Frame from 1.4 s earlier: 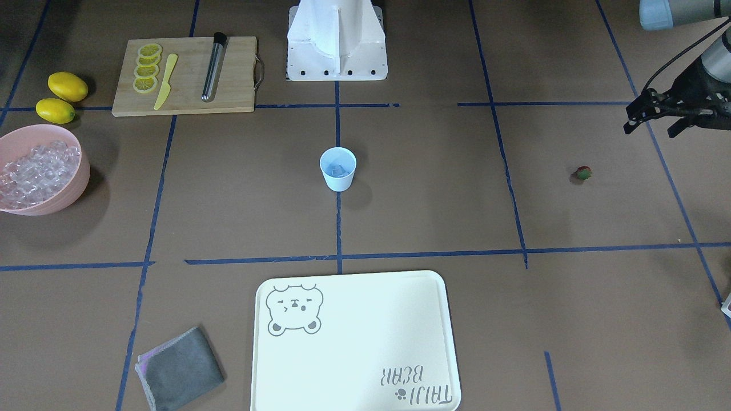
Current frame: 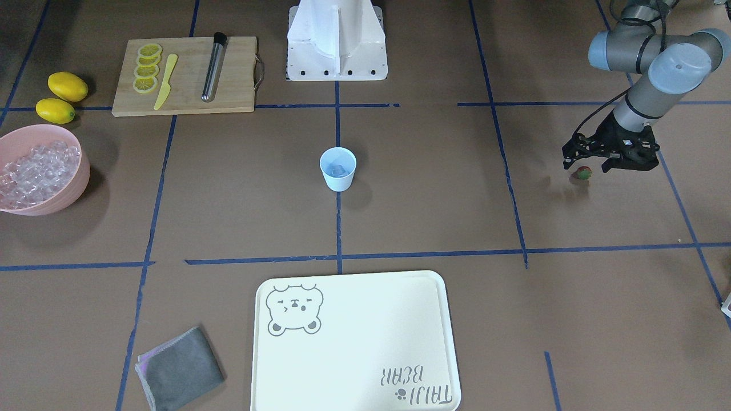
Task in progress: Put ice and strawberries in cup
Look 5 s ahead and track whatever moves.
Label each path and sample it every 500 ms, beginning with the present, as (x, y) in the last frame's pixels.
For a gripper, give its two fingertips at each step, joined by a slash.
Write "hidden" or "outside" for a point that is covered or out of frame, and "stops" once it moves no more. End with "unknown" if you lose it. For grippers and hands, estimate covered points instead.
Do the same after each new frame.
small strawberry with green top: (583, 174) (583, 174) (582, 173) (581, 158) (579, 143) (577, 128) (521, 124) (463, 120) (407, 131) (362, 152) (337, 160)
robot's left gripper: (602, 170)/(566, 167) (602, 172)/(566, 169) (600, 174)/(567, 171) (586, 174)/(574, 172) (584, 161)/(572, 159) (581, 131)/(567, 129) (558, 112)/(543, 110) (489, 104)/(473, 103) (403, 135)/(388, 136) (349, 154)/(334, 155) (342, 156)/(328, 157)

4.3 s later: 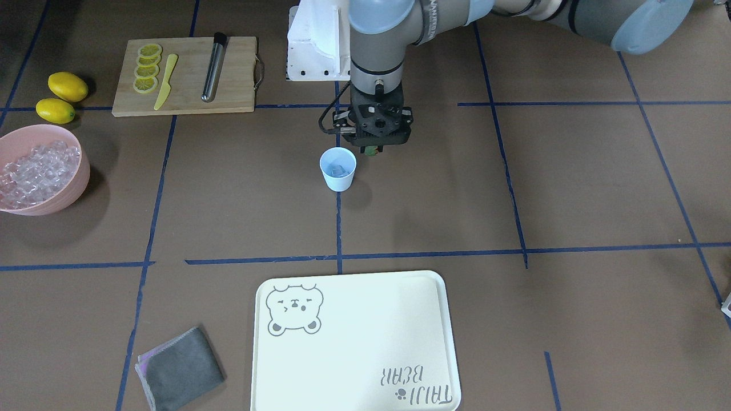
small strawberry with green top: (370, 150) (346, 158) (338, 166) (340, 174) stops
robot's left gripper: (362, 151)/(347, 152) (342, 156)/(327, 157) (345, 156)/(328, 157) (363, 148)/(321, 150) (438, 155)/(394, 152) (561, 186)/(512, 177) (693, 181)/(642, 169) outside outside outside outside

